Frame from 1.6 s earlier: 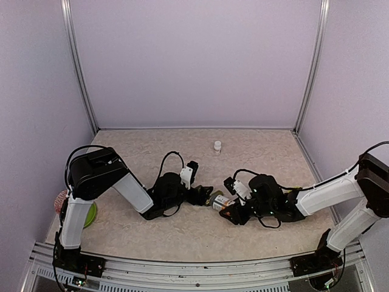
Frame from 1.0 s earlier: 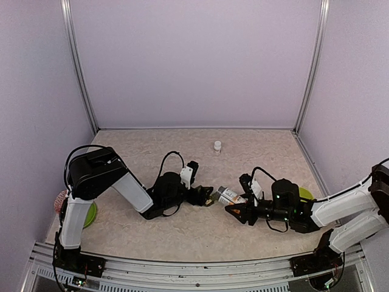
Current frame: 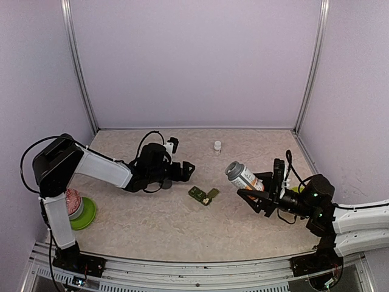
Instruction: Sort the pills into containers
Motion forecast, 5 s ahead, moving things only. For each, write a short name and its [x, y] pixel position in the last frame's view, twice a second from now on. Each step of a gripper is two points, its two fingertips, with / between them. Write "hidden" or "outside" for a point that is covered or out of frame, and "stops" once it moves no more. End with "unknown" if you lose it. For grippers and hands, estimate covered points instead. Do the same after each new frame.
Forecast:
pill bottle with orange and white label: [245, 178] [247, 178] [249, 177] [250, 177] [248, 178] [245, 180] [240, 182] [238, 181] [238, 181] [239, 180] [240, 176]
grey bottle cap: [166, 184] hidden hidden hidden hidden hidden [186, 158] [209, 159] [216, 156] [222, 164] [226, 163]
robot's left gripper: [175, 165]/[194, 168] [159, 176]/[180, 179] [158, 179]/[175, 182] [157, 182]/[173, 184] [157, 183]/[172, 186] [163, 182]/[174, 185] [180, 158]/[190, 160] [206, 159]/[211, 162] [213, 158]/[216, 161] [220, 167]/[223, 171] [223, 166]/[227, 168]

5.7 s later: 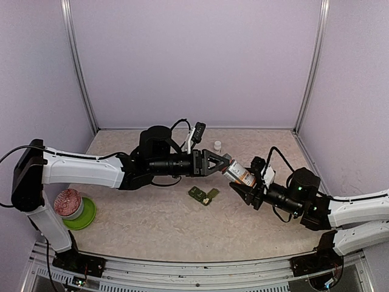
pill bottle with orange and white label: [239, 175] [241, 173] [240, 171] [234, 173] [228, 179] [223, 185] [231, 176] [226, 180] [220, 185] [226, 180] [231, 176]
grey bottle cap: [226, 161] [226, 161] [226, 158] [220, 161] [213, 170] [208, 178] [217, 164] [210, 171] [202, 179] [211, 171] [218, 164]
robot's left gripper: [222, 165]/[228, 164] [223, 170]/[232, 170] [216, 161]/[227, 163] [219, 166]/[230, 168] [220, 167]/[231, 168] [221, 165]/[232, 166] [220, 166]/[232, 167] [217, 166]/[229, 167] [217, 166]/[229, 167] [208, 157]/[220, 156] [210, 166]/[223, 165]
robot's right gripper: [230, 184]/[239, 171] [231, 184]/[239, 171] [232, 181]/[239, 168] [225, 183]/[233, 170] [218, 190]/[225, 177] [214, 195]/[220, 181] [225, 180]/[233, 168] [215, 189]/[223, 176] [210, 197]/[216, 183] [221, 188]/[229, 175] [224, 183]/[233, 171]

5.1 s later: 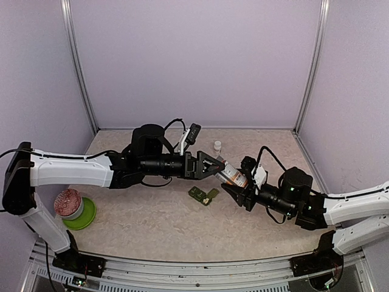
pill bottle with orange and white label: [232, 175] [223, 179] [222, 179] [224, 176] [229, 174] [231, 174] [230, 174] [231, 174] [230, 177] [229, 179] [231, 181]
grey bottle cap: [219, 163] [210, 168] [206, 170] [208, 168] [213, 165] [215, 164] [215, 164] [216, 163] [216, 165] stops
robot's left gripper: [211, 168]/[224, 167] [211, 167]/[224, 165] [211, 167]/[224, 166] [207, 161]/[218, 157] [209, 164]/[219, 160] [211, 167]/[219, 163] [213, 164]/[218, 162] [216, 162]/[219, 163] [215, 163]/[217, 167] [215, 165]/[216, 171] [215, 166]/[215, 174]
robot's right gripper: [223, 184]/[232, 172] [214, 188]/[223, 176] [209, 190]/[217, 177] [219, 184]/[227, 170] [221, 184]/[230, 171] [223, 184]/[231, 171] [222, 184]/[231, 171] [222, 185]/[230, 173] [222, 187]/[227, 178] [224, 189]/[225, 182] [227, 189]/[225, 185]

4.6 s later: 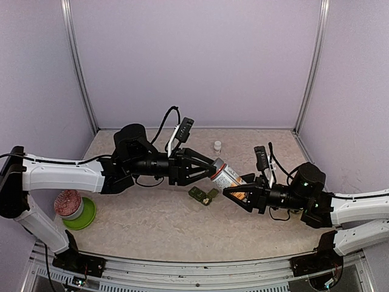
pill bottle with orange and white label: [229, 180] [231, 181] [233, 177] [234, 178] [234, 178] [234, 179] [230, 180] [218, 176] [195, 167] [171, 155] [160, 151]
grey bottle cap: [216, 167] [216, 167] [218, 164] [218, 166] [218, 168] [218, 168] [215, 169] [204, 166] [185, 157] [164, 145] hidden
robot's left gripper: [215, 165]/[215, 171] [215, 166]/[215, 175] [214, 164]/[215, 174] [215, 170]/[222, 170] [217, 171]/[221, 170] [218, 171]/[222, 171] [216, 170]/[219, 169] [208, 169]/[213, 169] [171, 157]/[181, 158] [151, 143]/[163, 144] [151, 142]/[162, 144]
robot's right gripper: [224, 189]/[225, 182] [227, 190]/[224, 186] [227, 187]/[228, 182] [227, 186]/[232, 176] [227, 189]/[233, 177] [228, 189]/[233, 179] [226, 189]/[232, 179] [224, 188]/[236, 173] [231, 179]/[249, 168] [231, 181]/[250, 171] [232, 182]/[251, 173]

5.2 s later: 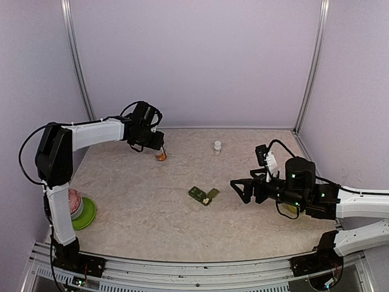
robot's left gripper: [151, 141]/[162, 144] [153, 143]/[165, 146] [151, 137]/[171, 141] [167, 153]/[187, 158] [179, 175]/[196, 182] [184, 184]/[198, 190] [186, 185]/[199, 191] [188, 187]/[198, 191] [187, 187]/[199, 191] [186, 188]/[196, 191] [189, 191]/[195, 193]
robot's right gripper: [232, 182]/[251, 173] [229, 187]/[248, 177] [221, 189]/[239, 181] [219, 188]/[236, 188] [213, 190]/[228, 193] [210, 192]/[225, 196] [207, 189]/[220, 195] [204, 186]/[216, 192] stops

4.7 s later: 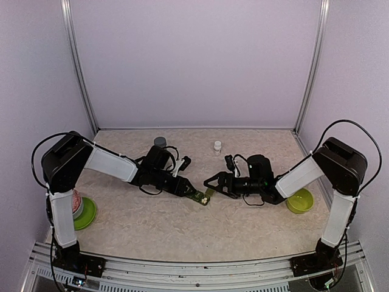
robot's right gripper: [205, 183]/[216, 189] [205, 183]/[216, 189] [207, 183]/[215, 188] [207, 188]/[211, 191] [204, 195]/[206, 197] [199, 198]/[201, 199] [197, 199]/[199, 200] [196, 202]/[198, 202] [196, 199]/[199, 200] [200, 193]/[209, 191] [200, 206]/[212, 201]

